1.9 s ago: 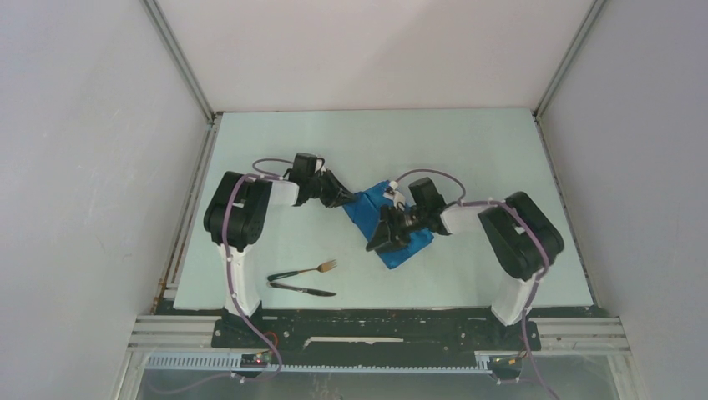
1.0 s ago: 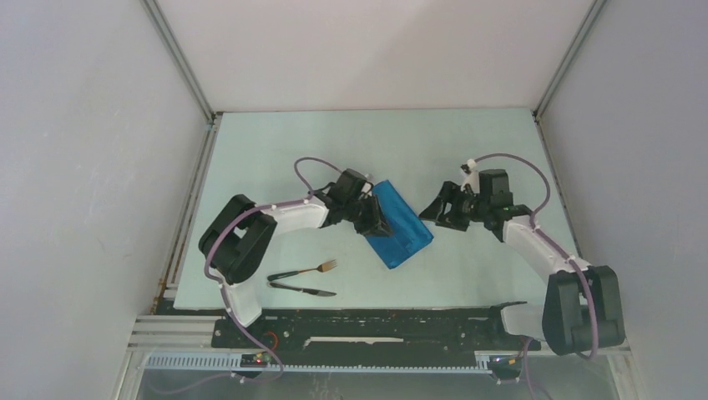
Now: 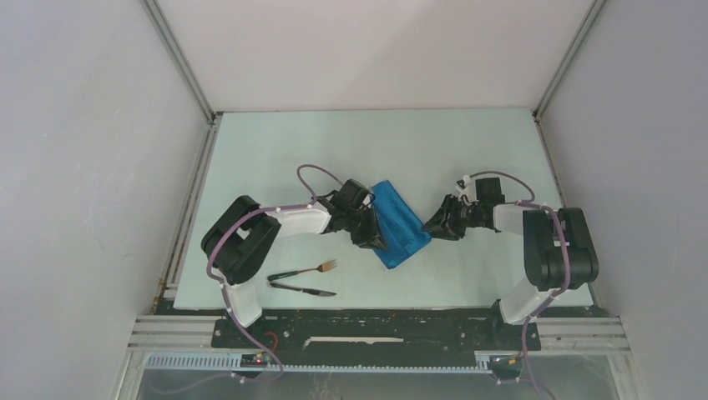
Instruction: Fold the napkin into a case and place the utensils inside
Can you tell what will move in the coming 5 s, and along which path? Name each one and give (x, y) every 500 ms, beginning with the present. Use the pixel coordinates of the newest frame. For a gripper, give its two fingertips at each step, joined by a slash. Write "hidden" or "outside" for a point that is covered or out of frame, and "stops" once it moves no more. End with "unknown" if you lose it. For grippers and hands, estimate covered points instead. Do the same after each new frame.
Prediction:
robot's left gripper: (384, 247)/(387, 246) (379, 246)/(386, 243) (377, 222)/(393, 211) (375, 229)/(390, 226) (387, 234)/(407, 241) (381, 241)/(402, 251) (387, 240)/(410, 250) (393, 243)/(401, 247) (395, 244)/(396, 244) (390, 243)/(390, 243) (390, 243)/(390, 243)
robot's right gripper: (421, 229)/(427, 234) (416, 230)/(416, 230) (402, 238)/(402, 238) (400, 237)/(400, 237) (404, 236)/(404, 236) (403, 238)/(403, 238) (403, 237)/(403, 237) (401, 237)/(401, 237) (407, 216)/(422, 229) (396, 213)/(404, 227) (395, 208)/(398, 214)

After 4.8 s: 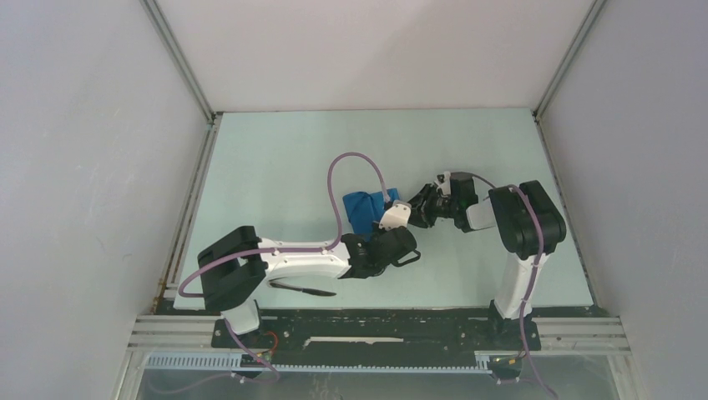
blue cloth napkin: (378, 229) (378, 228) (378, 227) (378, 227) (375, 227) (370, 227) (367, 229) (362, 229) stops
robot's left gripper: (390, 243)/(390, 243) (391, 243)/(391, 243) (380, 243)/(397, 249) (350, 210)/(351, 209) (358, 222)/(358, 222) (361, 222)/(361, 222) (360, 222)/(360, 222) (338, 218)/(338, 218) (339, 218)/(339, 218) (338, 218)/(338, 218) (332, 204)/(337, 200)
robot's right gripper: (395, 210)/(398, 217) (395, 208)/(395, 208) (394, 208)/(394, 208) (393, 207)/(393, 207) (382, 205)/(382, 205) (369, 217)/(369, 217) (364, 220)/(364, 220) (357, 220)/(357, 220) (354, 224)/(354, 224) stops

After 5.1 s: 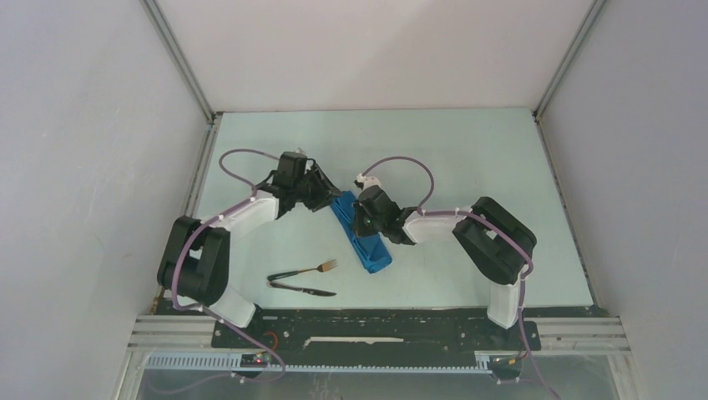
robot's left gripper: (333, 201)/(341, 194) (331, 204)/(340, 198) (335, 201)/(335, 201) (333, 207)/(333, 207) (333, 205)/(333, 205) (334, 205)/(334, 205) (335, 205)/(335, 205) (338, 209)/(338, 209) stops
robot's right gripper: (353, 227)/(353, 227) (352, 227)/(352, 227) (352, 228)/(352, 228) (342, 223)/(354, 222) (338, 229)/(347, 234) (350, 244)/(358, 249) (360, 248)/(370, 248) (340, 220)/(349, 216) stops

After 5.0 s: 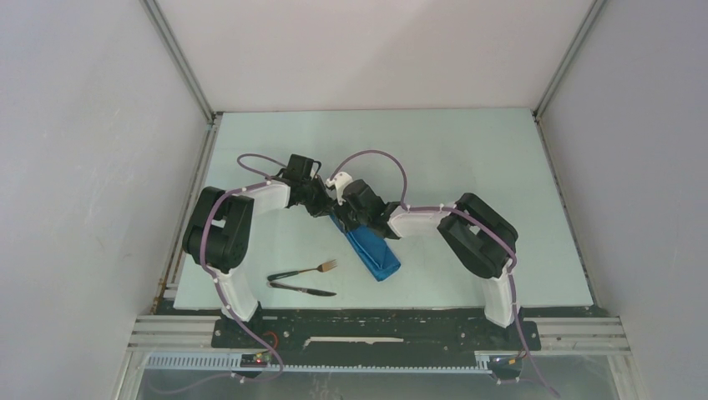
robot's left gripper: (338, 211)/(338, 211) (338, 211)/(338, 211) (321, 207)/(335, 198) (333, 226)/(339, 224) (340, 216)/(345, 214) stops

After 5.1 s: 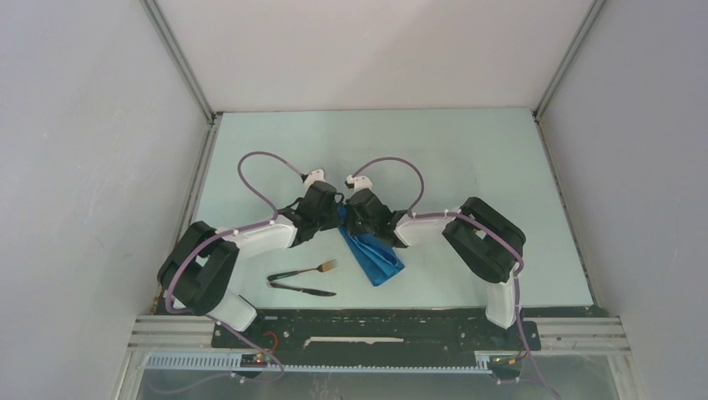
blue cloth napkin: (370, 245) (366, 244) (361, 241) (357, 240) (354, 240) (357, 243) (356, 244) (352, 242) (346, 240) stops
robot's left gripper: (338, 216)/(338, 216) (337, 215)/(337, 215) (335, 219)/(335, 219) (331, 219)/(331, 219) (314, 213)/(320, 210) (323, 215)/(323, 215) (311, 226)/(311, 226) (316, 227)/(316, 227) (316, 226)/(316, 226) (309, 205)/(309, 205) (317, 211)/(317, 211)
robot's right gripper: (346, 224)/(346, 224) (343, 222)/(343, 222) (335, 219)/(335, 219) (330, 216)/(330, 216) (327, 219)/(329, 219) (329, 228)/(335, 227) (333, 226)/(333, 226) (326, 225)/(326, 225) (322, 219)/(322, 219) stops

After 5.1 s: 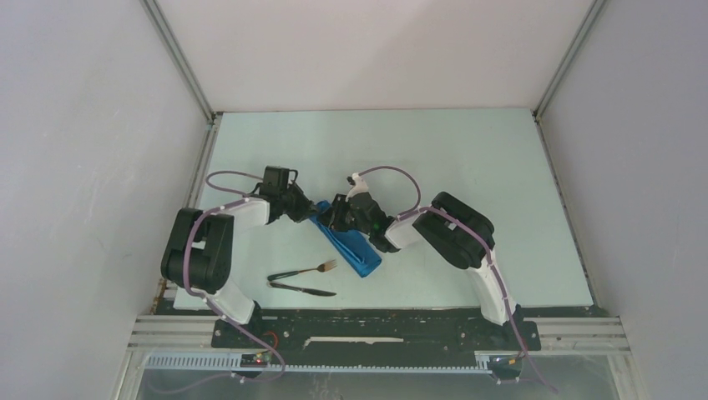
blue cloth napkin: (345, 239) (346, 239) (346, 239) (346, 240) (346, 240) (346, 240) (346, 240) (345, 240) (344, 242) (357, 238) (370, 234)
robot's left gripper: (319, 210)/(319, 210) (322, 211)/(322, 211) (322, 211)/(322, 211) (322, 211)/(322, 211) (321, 212)/(321, 212) (321, 212)/(321, 212) (321, 212)/(321, 212) (319, 213)/(320, 212) (282, 178)/(292, 169) (297, 195)/(308, 188) (354, 208)/(359, 203)
robot's right gripper: (318, 217)/(322, 218) (317, 219)/(327, 219) (336, 224)/(346, 223) (339, 248)/(344, 246) (332, 254)/(344, 246) (328, 241)/(341, 230) (331, 246)/(340, 238) (338, 239)/(338, 239) (339, 237)/(339, 237) (356, 232)/(356, 232) (386, 209)/(400, 214)

